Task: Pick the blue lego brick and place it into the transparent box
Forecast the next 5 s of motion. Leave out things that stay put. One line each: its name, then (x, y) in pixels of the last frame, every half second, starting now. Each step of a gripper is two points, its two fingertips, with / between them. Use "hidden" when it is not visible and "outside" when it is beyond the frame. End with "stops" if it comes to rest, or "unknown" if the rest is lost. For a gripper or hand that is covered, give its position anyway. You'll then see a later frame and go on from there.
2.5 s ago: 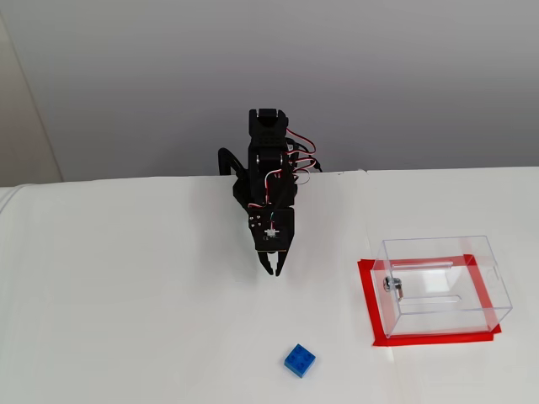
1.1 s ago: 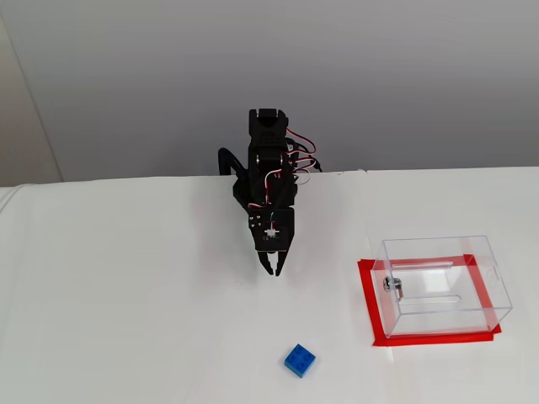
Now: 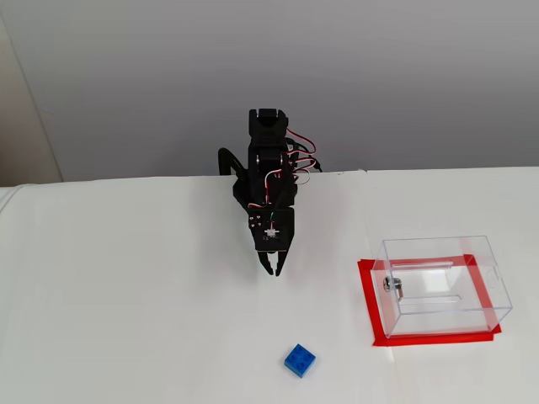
black gripper: (272, 274)/(277, 275) (272, 274)/(277, 275) (272, 274)/(277, 275) (272, 274)/(277, 275) (272, 274)/(277, 275) (272, 274)/(277, 275) (274, 274)/(279, 275) (280, 270)/(285, 271) (283, 262)/(289, 263) (284, 269)/(289, 270) (270, 283)/(276, 285)

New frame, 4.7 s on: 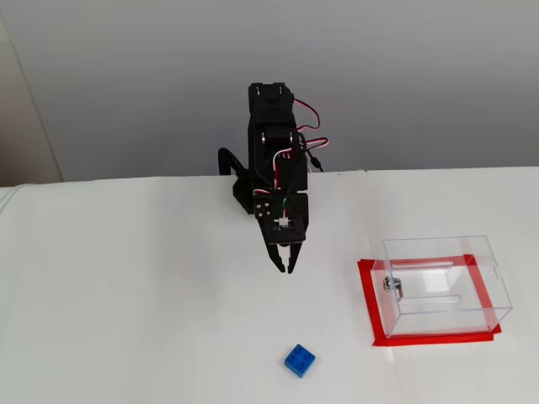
black gripper: (284, 272)/(290, 273) (258, 290)/(267, 292) (224, 306)/(247, 306) (236, 326)/(265, 321) (251, 342)/(292, 334) (260, 349)/(303, 341) (265, 346)/(308, 337) (265, 353)/(309, 340) (267, 365)/(309, 351) (268, 372)/(310, 355) (269, 374)/(309, 356)

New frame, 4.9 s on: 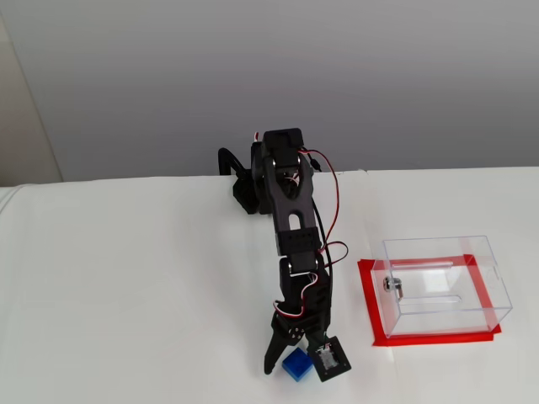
blue lego brick: (297, 364) (299, 364) (301, 364) (303, 366) (314, 352) (331, 327) (361, 297) (412, 260) (446, 240) (452, 246) (456, 250)
black gripper: (268, 374)/(309, 356) (274, 373)/(310, 356) (281, 372)/(311, 357) (286, 371)/(311, 357) (297, 358)/(322, 343) (312, 336)/(340, 320) (344, 309)/(369, 291) (399, 274)/(415, 254) (435, 256)/(445, 235) (443, 262)/(451, 241) (447, 266)/(454, 244)

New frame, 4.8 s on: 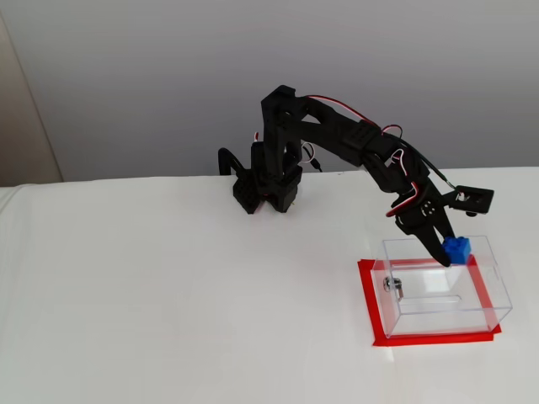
blue lego brick: (456, 250) (456, 250) (452, 265) (436, 321) stops
black gripper: (447, 266)/(454, 244) (447, 266)/(454, 245) (443, 270)/(455, 247) (433, 278)/(455, 247) (439, 276)/(455, 247) (440, 264)/(449, 249) (410, 252)/(416, 249) (337, 245)/(344, 245) (293, 254)/(300, 255) (281, 263)/(287, 264) (280, 271)/(286, 272)

